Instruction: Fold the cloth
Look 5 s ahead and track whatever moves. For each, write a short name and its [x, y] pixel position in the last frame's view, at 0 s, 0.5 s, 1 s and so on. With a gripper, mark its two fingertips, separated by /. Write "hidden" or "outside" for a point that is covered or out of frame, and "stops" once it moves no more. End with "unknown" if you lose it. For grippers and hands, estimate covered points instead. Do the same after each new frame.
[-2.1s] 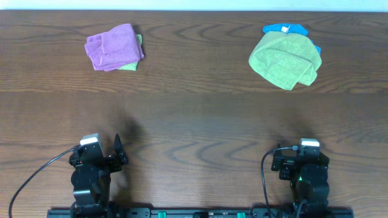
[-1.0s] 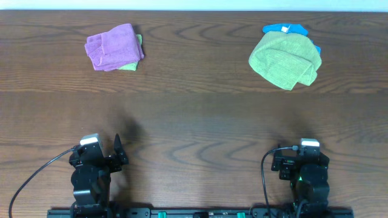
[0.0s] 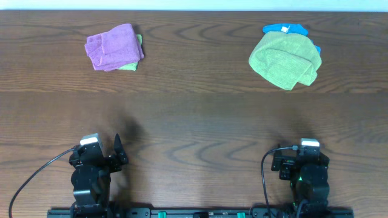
robot's right gripper: [279, 146]/[312, 149] [279, 143]/[312, 145] [291, 118]/[327, 124] [283, 118]/[317, 120] [277, 77]/[309, 80] [284, 56]/[310, 59] [283, 67]/[304, 70] [288, 57]/[310, 61] [292, 64]/[313, 67] [291, 62]/[307, 65] [294, 57]/[294, 57]

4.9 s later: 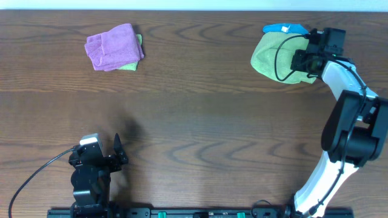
green cloth: [286, 58] [284, 52] [247, 63] [210, 75] [195, 84] [208, 88] [211, 91] [213, 93] stops
robot's right gripper: [296, 60]/[296, 60] [276, 39]/[276, 39] [234, 50]/[234, 50] [187, 77]/[187, 77] [197, 56]/[197, 56] [197, 59]/[197, 59] [208, 52]/[209, 52] [207, 83]/[234, 67] [235, 92]/[235, 92] [242, 97]/[242, 97] [241, 94]/[241, 94]

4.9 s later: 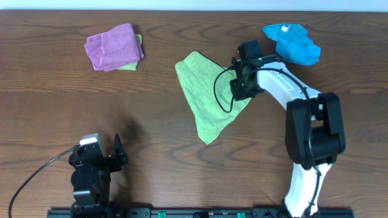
green cloth: [213, 93] [211, 97] [205, 101] [214, 105] [224, 105] stops
robot's left gripper: [87, 142]/[117, 135] [87, 142]/[117, 135] [87, 142]/[117, 135] [87, 142]/[117, 135] [87, 142]/[117, 135] [87, 142]/[117, 135] [87, 142]/[117, 135] [87, 142]/[117, 135] [87, 142]/[117, 135] [88, 141]/[118, 135] [130, 135]/[155, 146]
robot's right gripper: [240, 94]/[240, 94] [240, 102]/[240, 102] [217, 118]/[217, 118] [240, 124]/[240, 124] [259, 119]/[259, 119] [256, 98]/[261, 97] [283, 75]/[283, 75] [273, 115]/[273, 115] [261, 115]/[261, 115] [246, 115]/[275, 116] [252, 104]/[282, 106]

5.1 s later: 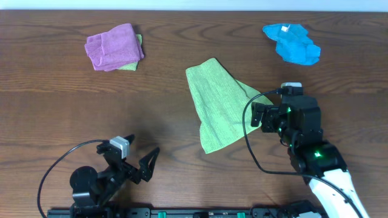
robot's left gripper: [135, 136]/[159, 149] [134, 129]/[156, 140] [150, 124]/[166, 127] [191, 108]/[209, 112] [200, 123]/[204, 122] [216, 139]/[216, 140] [204, 143]/[205, 143] [208, 140]/[208, 140] [211, 144]/[212, 144] [211, 148]/[212, 148] [209, 146]/[210, 146]
robot's right gripper: [252, 104]/[283, 105] [247, 103]/[276, 102] [244, 101]/[273, 99] [249, 103]/[278, 102] [265, 106]/[266, 106] [262, 111]/[262, 111] [260, 109]/[260, 109] [259, 105]/[259, 105] stops

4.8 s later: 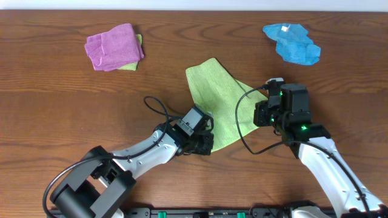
green cloth: [226, 105] [226, 105] [226, 105] [219, 108] [214, 110] stops
robot's left gripper: [210, 146]/[211, 146] [207, 148]/[208, 148] [203, 148]/[203, 149] [187, 150]/[187, 150] [169, 139]/[170, 140] [169, 127]/[170, 127] [166, 126]/[166, 126] [171, 131]/[171, 131] [174, 136]/[174, 136] [183, 137]/[183, 137] [177, 144]/[177, 143]
robot's right gripper: [256, 105]/[256, 105] [265, 107]/[265, 107] [264, 107]/[264, 107] [264, 107]/[264, 107] [263, 106]/[263, 106] [263, 107]/[263, 107] [263, 109]/[263, 109] [261, 117]/[261, 117] [266, 118]/[266, 118] [260, 120]/[260, 120] [263, 127]/[263, 127]

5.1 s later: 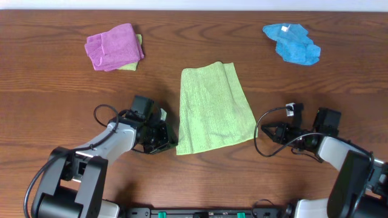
green cloth: [215, 110] [215, 110] [215, 110] [215, 109] [215, 108] [215, 103] [216, 97] [212, 83] [208, 66] [202, 61] [204, 60]
robot's left gripper: [177, 144]/[177, 144] [178, 147]/[179, 146] [175, 148]/[186, 142] [179, 148]/[189, 141] [181, 148]/[190, 142] [187, 138]/[187, 138] [193, 121]/[193, 121] [185, 97]/[186, 97] [172, 65]/[172, 65] [166, 46]/[166, 46] [167, 39]/[168, 39]
robot's right gripper: [262, 127]/[262, 127] [258, 132]/[263, 134] [256, 128]/[263, 129] [254, 127]/[260, 128] [246, 128]/[250, 128] [249, 128]/[249, 128] [250, 106]/[250, 106] [239, 73]/[239, 73] [234, 45]/[234, 45] [237, 36]/[237, 36] [236, 27]/[236, 27]

